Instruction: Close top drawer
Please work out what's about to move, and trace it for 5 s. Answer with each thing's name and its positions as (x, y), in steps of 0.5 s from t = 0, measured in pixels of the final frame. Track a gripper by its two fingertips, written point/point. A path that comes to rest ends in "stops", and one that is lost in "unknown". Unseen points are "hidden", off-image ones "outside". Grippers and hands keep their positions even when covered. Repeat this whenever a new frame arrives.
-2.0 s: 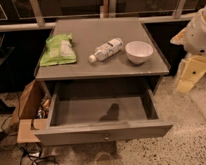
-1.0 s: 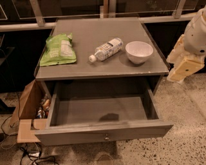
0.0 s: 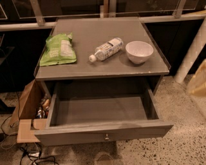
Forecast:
robot gripper: (188, 89)/(189, 92) (196, 120)/(197, 123) (195, 138)/(196, 141) (188, 136)/(188, 139) (175, 134)/(176, 137) (168, 136)/(169, 139) (162, 141)/(163, 144) (156, 139)/(157, 142) (149, 137)/(150, 139) (145, 135)/(146, 138) (145, 135)/(146, 138)

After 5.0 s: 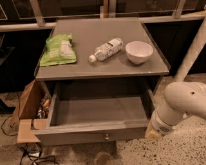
gray top drawer: (104, 110) (103, 108) (103, 102) stops
robot gripper: (145, 135)/(146, 138) (147, 128)/(147, 144) (150, 115)/(149, 157) (149, 117)/(148, 154) (148, 124)/(146, 147) (147, 133)/(147, 139) (146, 135)/(147, 138) (146, 136)/(147, 138) (145, 132)/(145, 135) (142, 128)/(143, 130) (142, 126)/(143, 129)

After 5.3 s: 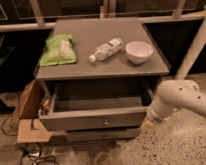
gray top drawer: (103, 102) (102, 100) (102, 96) stops
robot gripper: (142, 125)/(143, 128) (145, 119)/(143, 135) (148, 105)/(144, 143) (147, 110)/(143, 141) (145, 116)/(143, 136) (142, 123)/(143, 130) (141, 124)/(142, 127) (142, 122)/(143, 125) (141, 119)/(142, 122) (140, 116)/(141, 118) (139, 112)/(140, 115)

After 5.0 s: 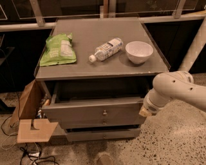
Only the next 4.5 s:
gray top drawer: (102, 96) (102, 95) (102, 92) (101, 90) stops
robot gripper: (139, 112)/(140, 115) (142, 108)/(139, 122) (145, 101)/(138, 127) (145, 99)/(138, 128) (143, 106)/(138, 121) (139, 107)/(139, 113) (136, 104)/(137, 107) (136, 103)/(137, 105) (136, 102)/(137, 104) (142, 110)/(143, 112)

